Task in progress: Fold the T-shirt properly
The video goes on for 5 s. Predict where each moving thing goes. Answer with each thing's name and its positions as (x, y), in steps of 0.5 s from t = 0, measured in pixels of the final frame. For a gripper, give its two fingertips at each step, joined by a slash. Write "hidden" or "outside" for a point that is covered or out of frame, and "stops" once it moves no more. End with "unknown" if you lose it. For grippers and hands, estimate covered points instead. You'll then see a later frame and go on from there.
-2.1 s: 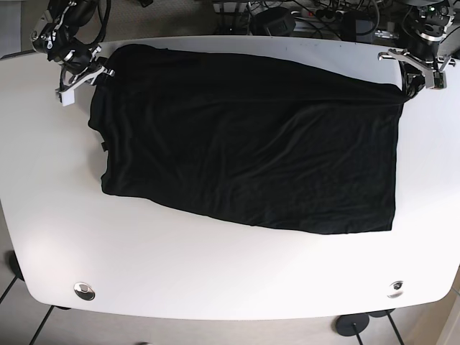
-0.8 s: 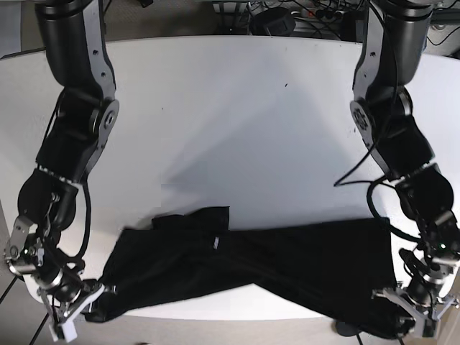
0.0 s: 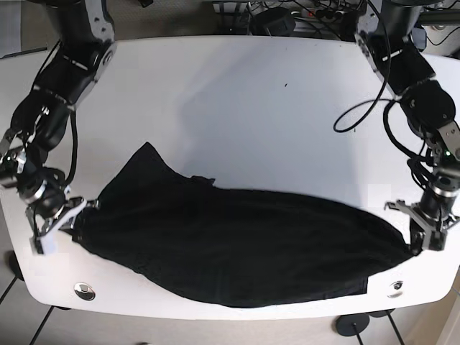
black T-shirt: (234, 239) (241, 171) (238, 165) (234, 165) (235, 171) (235, 169) (236, 171) (241, 176) (244, 183) stops
robot's left gripper: (418, 258)/(417, 258) (421, 133)/(420, 132) (417, 114)/(416, 114) (414, 156)/(413, 156) (414, 168)/(413, 168) (412, 171)/(410, 171) (412, 168)/(411, 168) (415, 170)/(414, 170) (419, 187)/(418, 187) (450, 188)/(428, 192) (433, 157)/(412, 160)
robot's right gripper: (89, 237)/(88, 237) (93, 128)/(92, 128) (95, 89)/(94, 89) (100, 119)/(99, 119) (100, 144)/(82, 135) (137, 90)/(116, 84) (157, 81)/(156, 81) (144, 124)/(143, 125) (128, 149)/(127, 148) (117, 134)/(97, 133) (120, 116)/(102, 115)

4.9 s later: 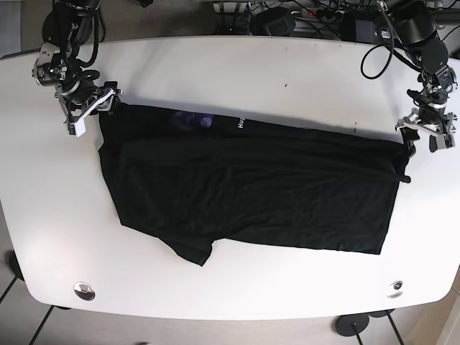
black T-shirt: (244, 183) (243, 171) (244, 153) (247, 125) (248, 114) stops
robot's left gripper: (434, 159)/(413, 163) (406, 161)/(401, 161) (415, 100)/(414, 100) (418, 75)/(405, 74) (410, 97)/(394, 94) (410, 96)/(393, 93) (410, 96)/(393, 93) (410, 96)/(394, 93) (414, 120)/(396, 117) (442, 163)/(416, 168) (414, 177)/(390, 181)
robot's right gripper: (116, 115)/(97, 114) (115, 116)/(112, 115) (104, 89)/(101, 89) (106, 66)/(94, 67) (140, 66)/(124, 71) (138, 122)/(121, 126) (166, 98)/(150, 104) (149, 148)/(133, 152) (127, 181)/(110, 181) (130, 171)/(129, 171) (135, 171)/(133, 171)

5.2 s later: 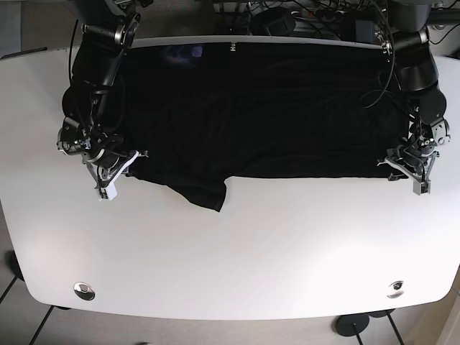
black T-shirt: (249, 114) (248, 115) (246, 102) (243, 89) (241, 75) (242, 75) (241, 88) (238, 110) (241, 117) stops
robot's left gripper: (405, 179)/(390, 181) (408, 173)/(407, 173) (412, 131)/(411, 131) (412, 95)/(411, 95) (428, 114)/(406, 111) (397, 93)/(389, 92) (398, 116)/(391, 116) (397, 126)/(391, 126) stops
robot's right gripper: (135, 171)/(134, 171) (114, 175)/(112, 175) (99, 125)/(97, 125) (104, 97)/(102, 97) (108, 107)/(89, 109) (124, 97)/(113, 100) (123, 131)/(116, 131) (138, 172)/(109, 176) (155, 169)/(153, 169) (131, 148)/(129, 149) (102, 130)/(71, 132)

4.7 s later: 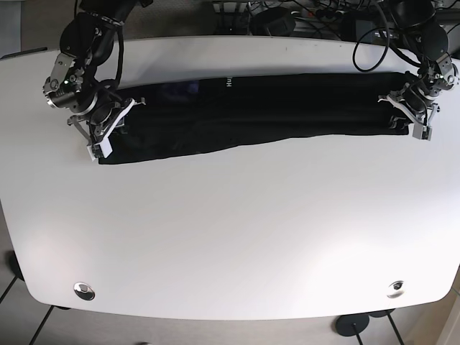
black T-shirt: (241, 114) (243, 116) (241, 120) (241, 126) (238, 128) (230, 130) (208, 131) (206, 131) (206, 131) (208, 132) (218, 136)
robot's left gripper: (399, 125)/(392, 125) (399, 125)/(392, 124) (400, 127)/(393, 126) (428, 140)/(406, 141) (407, 120)/(392, 123) (333, 140)/(329, 138) (278, 149)/(269, 145) (261, 175)/(237, 161) (335, 146)/(332, 145) (327, 137)/(325, 136) (320, 136)/(318, 136)
robot's right gripper: (125, 131)/(122, 131) (122, 126)/(91, 131) (153, 125)/(150, 125) (149, 131)/(145, 132) (150, 131)/(146, 132) (150, 132)/(146, 133) (150, 132)/(146, 132) (151, 145)/(147, 146) (98, 157)/(75, 148) (134, 145)/(115, 138) (133, 152)/(130, 152)

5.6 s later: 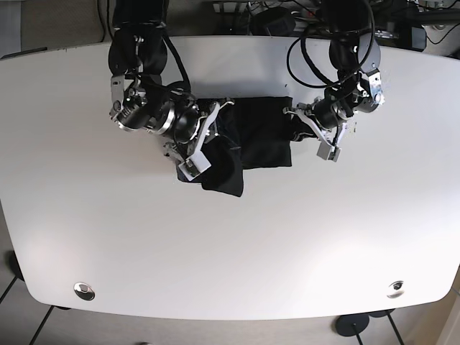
black T-shirt: (231, 141) (233, 140) (234, 139) (236, 140) (237, 139) (240, 140) (249, 153) (258, 167) (298, 168) (384, 151) (455, 119)
robot's left gripper: (295, 138)/(292, 137) (294, 137)/(292, 137) (312, 149)/(309, 148) (393, 157)/(390, 157) (288, 148)/(285, 146) (274, 123)/(271, 121) (299, 178)/(296, 177) (293, 220)/(279, 212) (277, 193)/(244, 184) (351, 182)/(322, 171) outside/(459, 119)
robot's right gripper: (234, 147)/(231, 149) (250, 145)/(247, 147) (264, 140)/(231, 163) (312, 89)/(287, 117) (214, 172)/(195, 181) (199, 179)/(192, 181) (187, 157)/(181, 160) (239, 119)/(233, 124) (210, 140)/(203, 145) (210, 149)/(203, 154) (188, 160)/(181, 163)

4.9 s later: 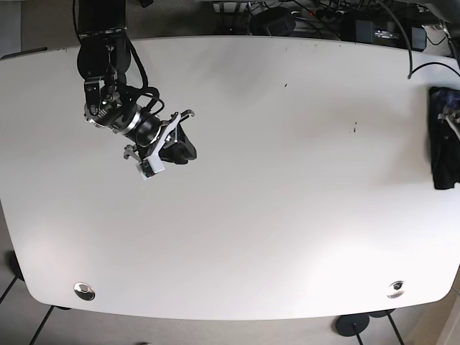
black T-shirt: (453, 138) (455, 119) stops
grey T-shirt with lettering: hidden hidden hidden hidden (212, 177) (212, 177) (213, 178) (215, 189) (214, 225) (213, 260) (232, 277)
robot's left gripper: outside/(439, 134) outside/(453, 151) (358, 193)/(330, 169) (322, 156)/(283, 150) (318, 122)/(280, 115) (367, 119)/(323, 119) (423, 107)/(385, 119) (422, 104)/(384, 116) (419, 102)/(381, 114) (360, 120)/(318, 122) (338, 170)/(295, 165)
robot's right gripper: (191, 159)/(184, 162) (185, 160)/(178, 164) (182, 154)/(175, 157) (153, 134)/(144, 138) (160, 119)/(151, 123) (255, 123)/(228, 151) (291, 130)/(270, 158) (278, 145)/(263, 161) (267, 167)/(266, 169) (227, 338)/(225, 339) outside

